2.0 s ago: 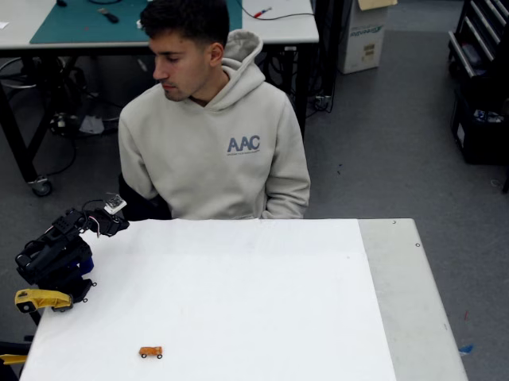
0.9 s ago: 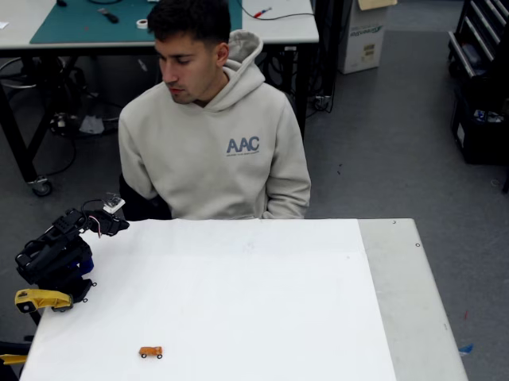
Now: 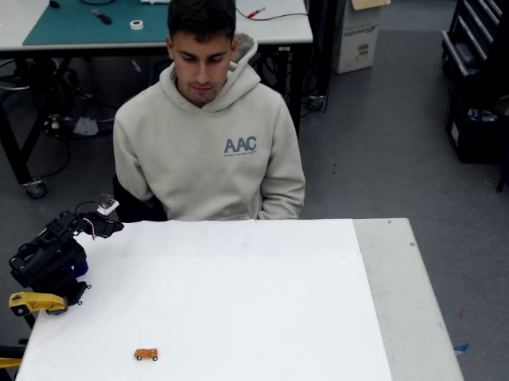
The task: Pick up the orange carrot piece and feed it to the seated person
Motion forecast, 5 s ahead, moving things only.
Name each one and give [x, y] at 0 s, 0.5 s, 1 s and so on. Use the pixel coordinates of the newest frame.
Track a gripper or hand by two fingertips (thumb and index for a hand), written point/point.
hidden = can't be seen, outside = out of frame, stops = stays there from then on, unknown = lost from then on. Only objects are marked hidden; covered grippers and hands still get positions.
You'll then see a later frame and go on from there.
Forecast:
gripper: [123, 230]/[123, 229] [123, 230]/[123, 229] [123, 230]/[123, 230] [123, 230]/[123, 230] [146, 237]/[146, 237] [158, 269]/[158, 269] [158, 302]/[158, 302] [142, 342]/[142, 342] [140, 348]/[140, 348] [138, 349]/[138, 349] [138, 350]/[147, 349]

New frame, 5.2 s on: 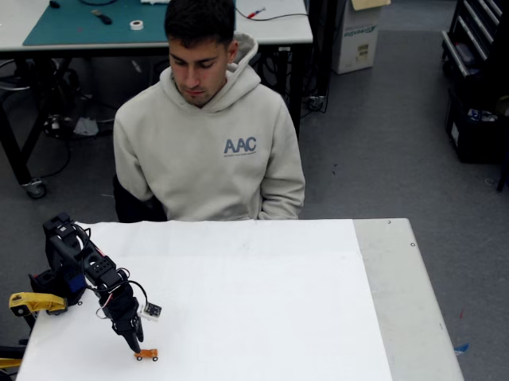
orange carrot piece: [146, 353] [146, 353] [146, 353] [146, 353] [152, 342] [167, 315] [178, 280] [181, 212] [182, 166] [180, 129] [176, 113]
black computer mouse: hidden hidden hidden hidden hidden hidden hidden hidden hidden [99, 362] [88, 356]
hand on the left: outside outside outside outside outside outside outside outside outside [92, 374]/[91, 367] [80, 373]/[77, 363]
gripper: [139, 349]/[149, 348] [138, 355]/[148, 355] [142, 359]/[152, 359] [135, 362]/[140, 363] [137, 360]/[141, 361] [161, 334]/[165, 334] [175, 286]/[179, 286] [177, 222]/[180, 223] [187, 159]/[190, 160] [175, 125]/[178, 126] [174, 109]/[177, 111]

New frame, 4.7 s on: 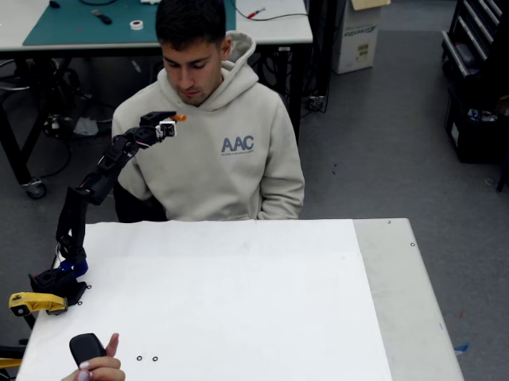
orange carrot piece: [177, 117] [175, 110] [173, 105] [177, 106] [176, 106] [178, 104] [179, 102] stops
black computer mouse: [91, 358] [86, 355] [84, 354] [87, 356] [90, 356] [93, 358] [95, 360] [100, 364] [116, 374] [132, 379] hidden
hand on the left: [84, 374]/[81, 365] [77, 372]/[74, 362] [75, 371]/[72, 362] [78, 373]/[76, 363] [80, 373]/[78, 363] [82, 375]/[83, 359] [83, 376]/[88, 356] [88, 378]/[97, 355] [102, 379]/[111, 366] outside outside
gripper: [173, 114]/[176, 115] [171, 103]/[174, 105] [168, 101]/[172, 103] [170, 102]/[173, 104] [170, 102]/[173, 104] [170, 102]/[173, 104] [173, 103]/[176, 105] [176, 103]/[186, 108] [185, 107]/[194, 114] [197, 115]/[202, 121] [205, 124]/[205, 124]

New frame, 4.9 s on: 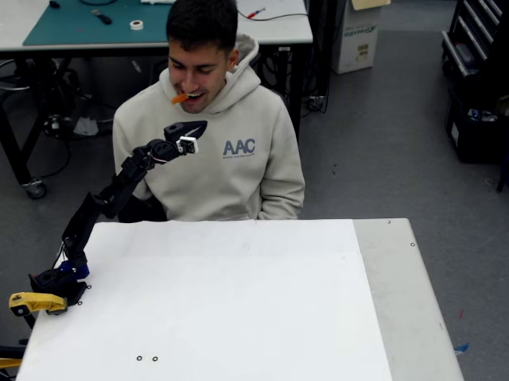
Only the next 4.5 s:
gripper: [203, 122]/[204, 123] [217, 157]/[217, 157] [201, 184]/[201, 184] [174, 211]/[174, 211] [155, 221]/[155, 221] [144, 231]/[144, 231] [143, 234]/[143, 234] [140, 234]/[141, 234] stops

